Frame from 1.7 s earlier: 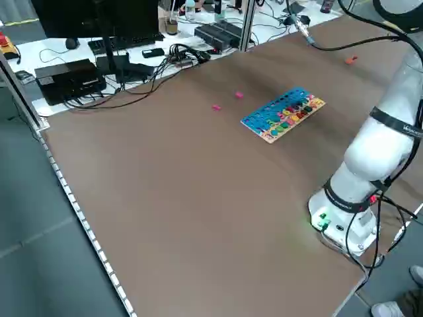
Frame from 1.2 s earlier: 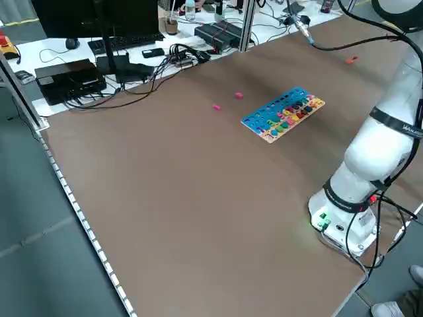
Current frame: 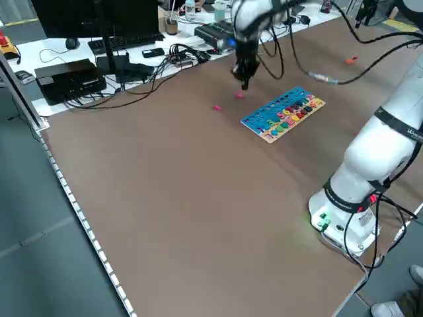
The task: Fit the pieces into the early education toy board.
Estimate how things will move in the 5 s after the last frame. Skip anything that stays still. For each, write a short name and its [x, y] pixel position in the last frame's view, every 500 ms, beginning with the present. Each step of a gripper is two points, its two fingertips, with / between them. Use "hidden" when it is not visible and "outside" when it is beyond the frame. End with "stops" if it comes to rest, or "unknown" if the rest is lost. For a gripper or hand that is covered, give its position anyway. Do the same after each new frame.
colorful number puzzle board: [284, 114] [284, 114] [284, 114] [284, 114] [291, 108] [298, 103] [305, 97] [313, 92] [318, 89] [321, 86] [322, 86]
left gripper: [245, 89]/[242, 86] [248, 114]/[246, 111] [251, 134]/[249, 132] [252, 135]/[251, 132] [261, 128]/[259, 125] [269, 121]/[267, 118] [277, 114]/[276, 111] [287, 108]/[286, 106] [293, 104]/[292, 102] [296, 101]/[295, 98] [284, 91]/[285, 88]
right gripper: [357, 28]/[366, 25] [349, 40]/[358, 38] [343, 52]/[352, 49] [345, 60]/[353, 58] stops

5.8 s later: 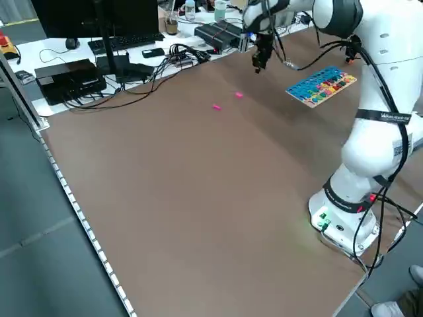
left gripper: [257, 73]/[264, 69] [251, 80]/[258, 76] [244, 88]/[252, 83] [238, 96]/[247, 90] [237, 97]/[245, 91] [237, 98]/[243, 93] [236, 99]/[242, 94] [237, 98]/[242, 93] stops

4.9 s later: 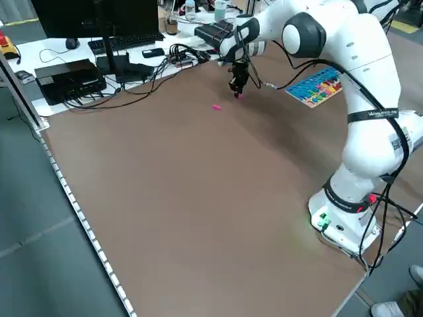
pink block piece: [239, 95] [249, 88] [272, 90] [296, 92] [311, 95] [311, 99] stops
red block piece: hidden hidden hidden hidden [339, 61] [334, 66] [335, 68] [335, 69] [336, 71] [337, 73] [337, 76]
left gripper: [237, 98]/[241, 94] [246, 90]/[251, 87] [270, 92]/[274, 88] [294, 94]/[298, 90] [309, 97]/[313, 93] [309, 101]/[313, 97] stops
right gripper: [347, 63]/[352, 60] [347, 63]/[352, 60] [344, 61]/[349, 59] [341, 60]/[346, 58] [337, 62]/[342, 59] [332, 66]/[337, 64] [333, 68]/[338, 66] [333, 70]/[338, 68] [334, 72]/[339, 70] [335, 74]/[339, 72] [335, 76]/[340, 74]

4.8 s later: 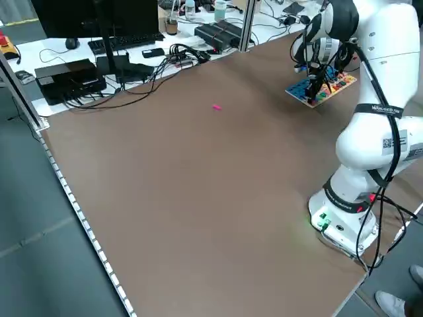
red block piece: [337, 75] [337, 77] [338, 79] [338, 79] [338, 78] [339, 77] [340, 79] [341, 82] stops
left gripper: [309, 103]/[313, 99] [309, 103]/[313, 99] [309, 104]/[313, 100] [309, 103]/[313, 99] [308, 103]/[313, 99] [307, 102]/[312, 98] [307, 102]/[311, 98] [306, 101]/[311, 98] [307, 101]/[311, 98] [307, 101]/[311, 98] [299, 94]/[304, 90]
right gripper: [335, 75]/[340, 73] [335, 78]/[340, 75] [336, 80]/[340, 77] [336, 79]/[341, 77] [336, 78]/[341, 76] [336, 77]/[342, 75] [337, 70]/[342, 68] [338, 62]/[343, 59] [338, 60]/[344, 57] [338, 59]/[344, 56] [343, 59]/[349, 56]

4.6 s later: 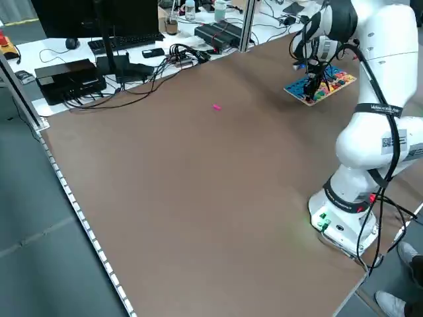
slim pink piece: [217, 107] [217, 107] [217, 107] [217, 107] [217, 107] [217, 107] [217, 107] [217, 107] [224, 103] [232, 98] [241, 94]
left gripper: [307, 101]/[311, 98] [297, 92]/[302, 89] [287, 83]/[292, 80] [263, 82]/[268, 78] [240, 90]/[245, 85] [223, 100]/[229, 96] [216, 107]/[221, 102] [216, 110]/[220, 105] [222, 107]/[227, 102] [231, 102]/[235, 98] [240, 96]/[243, 93]
right gripper: [338, 59]/[344, 56] [344, 59]/[350, 56] [351, 59]/[356, 56] stops

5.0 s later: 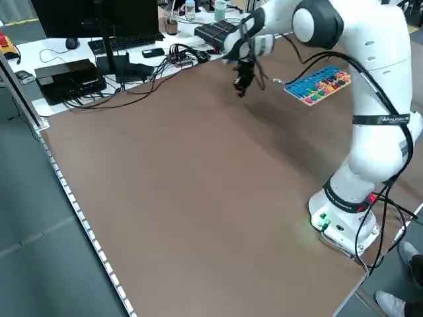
slim pink piece: [241, 94] [275, 84] [292, 85] [298, 88] [301, 91] [303, 94] stops
small red piece: hidden [349, 59] [343, 61] [340, 64] [339, 67] [338, 70] stops
left gripper: [240, 96]/[243, 93] [274, 87]/[277, 83] [291, 88]/[294, 84] [298, 91]/[301, 87] [300, 94]/[303, 90] [302, 97]/[306, 93] stops
right gripper: [353, 59]/[357, 57] [348, 60]/[353, 58] [341, 63]/[346, 61] [338, 66]/[342, 64] [337, 68]/[342, 66] stops

